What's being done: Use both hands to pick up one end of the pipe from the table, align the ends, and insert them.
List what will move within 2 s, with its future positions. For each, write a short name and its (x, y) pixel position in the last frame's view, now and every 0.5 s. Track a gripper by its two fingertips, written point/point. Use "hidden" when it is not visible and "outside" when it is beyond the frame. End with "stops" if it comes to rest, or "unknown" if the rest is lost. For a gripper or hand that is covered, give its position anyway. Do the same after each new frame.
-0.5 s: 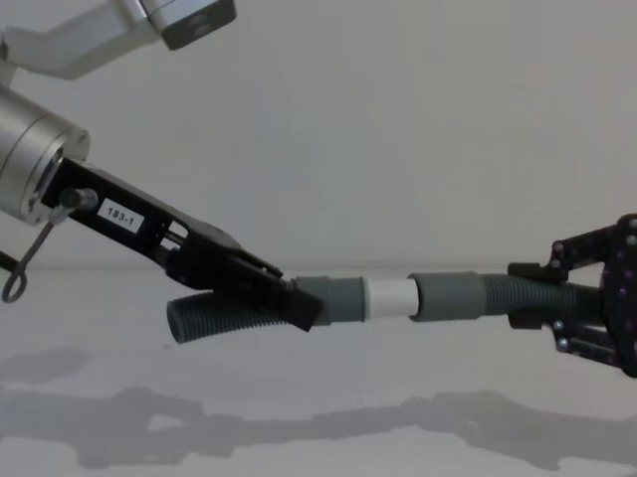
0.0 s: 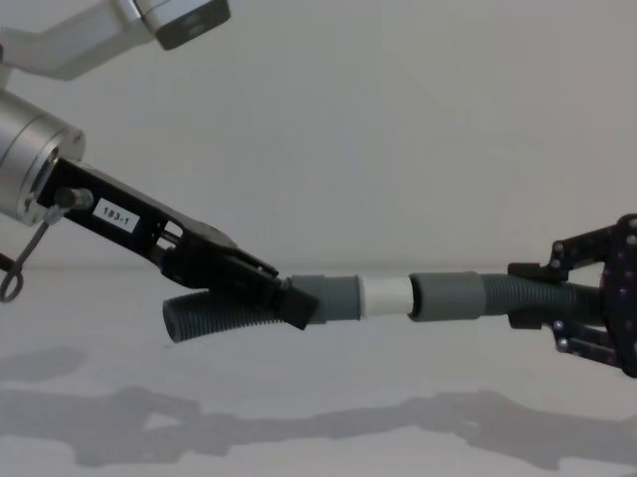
gray pipe with white connector: (286, 304) (292, 309) (299, 305) (312, 303) (320, 302)
left gripper: (312, 315)/(309, 303) (316, 320)/(314, 308) (323, 316)/(320, 304) (336, 314)/(332, 302) (344, 313)/(340, 301)

